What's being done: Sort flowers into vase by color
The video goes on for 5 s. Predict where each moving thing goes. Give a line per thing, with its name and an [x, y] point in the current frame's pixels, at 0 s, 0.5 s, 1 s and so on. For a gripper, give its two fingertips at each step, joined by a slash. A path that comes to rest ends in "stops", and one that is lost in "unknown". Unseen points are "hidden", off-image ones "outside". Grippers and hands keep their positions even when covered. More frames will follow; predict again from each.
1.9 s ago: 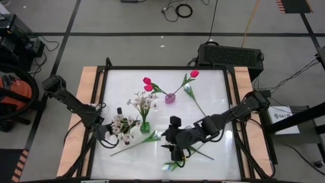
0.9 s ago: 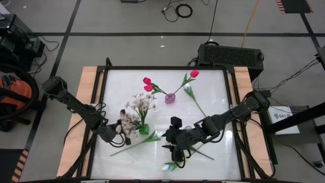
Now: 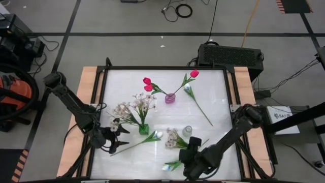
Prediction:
white blossom sprig: [182, 144] [182, 144] [182, 145] [177, 143] [164, 142] [145, 144] [138, 140] [137, 138] [138, 140] [144, 132] [144, 123]
robot's left gripper: [130, 133]/[129, 143] [126, 139]/[124, 149] [124, 141]/[123, 152] [126, 146]/[124, 156] [130, 153]/[126, 165] [139, 141]/[139, 154] [146, 132]/[147, 145] [148, 133]/[149, 142] [144, 139]/[144, 140] [144, 130]/[144, 131] [146, 124]/[146, 125]
robot's right gripper: [184, 158]/[186, 150] [184, 152]/[186, 144] [184, 149]/[185, 144] [180, 145]/[180, 145] [166, 150]/[166, 149] [150, 145]/[150, 145] [142, 139]/[142, 139] [142, 138]/[142, 137] [142, 138]/[142, 136] [155, 138]/[157, 129] [164, 137]/[166, 129]

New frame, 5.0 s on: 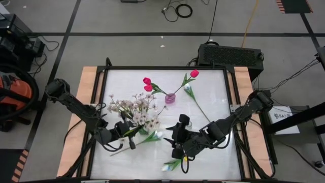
white blossom sprig: [126, 112] [128, 110] [130, 108] stops
white blossom sprig: [144, 123] [146, 122] [148, 121] [150, 121] stops
white tulip: [142, 142] [142, 142] [142, 142] [142, 142] [142, 142] [142, 142] [142, 142] [142, 142] [144, 150] [147, 159] [150, 151]
robot's left gripper: [146, 124]/[146, 125] [148, 121]/[148, 122] [149, 125]/[149, 126] [147, 122]/[148, 128] [137, 125]/[140, 136] [131, 147]/[129, 158] [134, 142]/[135, 152] [136, 141]/[137, 148] [136, 146]/[136, 146] [137, 158]/[137, 158] [134, 158]/[134, 158]
robot's right gripper: [164, 137]/[166, 129] [164, 137]/[166, 129] [164, 137]/[166, 129] [164, 138]/[166, 130] [164, 140]/[166, 132] [170, 145]/[171, 137] [175, 156]/[176, 148] [174, 156]/[176, 148] [172, 157]/[174, 149] [173, 160]/[175, 152] [157, 162]/[158, 152]

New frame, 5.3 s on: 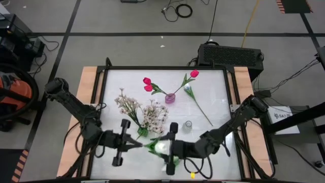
white tulip: [151, 146] [153, 146] [155, 145] [157, 144] [184, 129] [197, 114] [189, 111] [187, 107] [184, 111] [183, 113] [183, 114]
robot's left gripper: [142, 146]/[142, 146] [145, 144]/[145, 144] [146, 143]/[146, 144] [146, 143]/[146, 144] [139, 130]/[139, 142] stops
robot's right gripper: [149, 150]/[150, 139] [146, 148]/[148, 137] [145, 146]/[145, 141] [145, 143]/[145, 143] [165, 136]/[165, 136] [193, 108]/[193, 108] [186, 116]/[186, 116] [186, 111]/[186, 111] [184, 113]/[184, 113] [184, 115]/[184, 115] [186, 121]/[189, 116]

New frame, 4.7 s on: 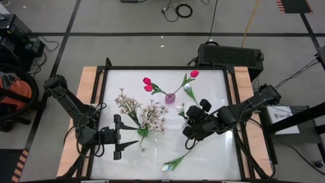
white tulip: [196, 102] [196, 102] [196, 102] [196, 102] [196, 102] [194, 103] [196, 95] [200, 86] [203, 77] [202, 76] [190, 92]
robot's left gripper: [138, 129]/[138, 141] [138, 130]/[138, 142] [138, 130]/[138, 142] [139, 129]/[139, 140] [139, 129]/[139, 140] [139, 129]/[139, 140] [139, 129]/[139, 140] [139, 129]/[139, 140] [139, 129]/[139, 140] [142, 124]/[143, 136] [157, 128]/[157, 140]
robot's right gripper: [184, 117]/[186, 114] [191, 123]/[195, 117] [204, 119]/[208, 115] [202, 119]/[205, 115] [201, 115]/[204, 112] [202, 113]/[202, 113] [201, 111]/[201, 111] [208, 107]/[208, 107] [211, 94]/[211, 94] [212, 93]/[212, 93] [204, 116]/[204, 116]

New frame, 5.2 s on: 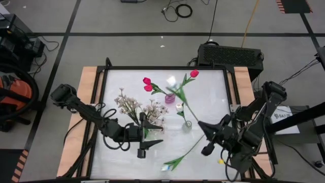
white tulip: [184, 101] [164, 115] [149, 125] [143, 127] [140, 121] [147, 119] [158, 123] [166, 123] [169, 127] [172, 130] [198, 129]
robot's left gripper: [163, 128]/[163, 140] [168, 130]/[167, 143] [167, 132]/[165, 145] [169, 132]/[168, 144] [171, 133]/[170, 139] [171, 139]/[171, 140] [170, 143]/[170, 143] [169, 144]/[169, 145] [169, 145]/[169, 145] [169, 142]/[169, 144] [165, 142]/[162, 153]
robot's right gripper: [199, 121]/[199, 121] [179, 132]/[179, 132] [166, 138]/[166, 138] [164, 135]/[164, 135] [161, 133]/[161, 133] [165, 135]/[166, 132] [173, 148]/[175, 135] [168, 144]/[170, 130] [163, 138]/[165, 127] [166, 132]/[166, 132] [192, 131]/[192, 131]

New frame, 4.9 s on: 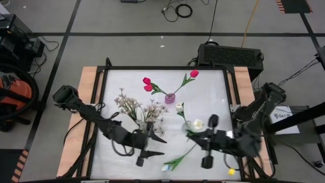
white tulip: [195, 130] [203, 120] [206, 109] [203, 100] [206, 94] [197, 108] [197, 107] [197, 107] [198, 107] [200, 108] [202, 111]
robot's left gripper: [167, 142]/[165, 153] [142, 139]/[139, 150] [127, 138]/[126, 149] stops
robot's right gripper: [186, 134]/[186, 134] [202, 120]/[202, 120] [201, 113]/[201, 113] [198, 105]/[198, 105] [202, 101]/[202, 101] [192, 115]/[192, 115] [192, 111]/[192, 111] [190, 110]/[190, 109] [190, 115]/[192, 110] [194, 121]/[197, 111] [195, 126]/[198, 117]

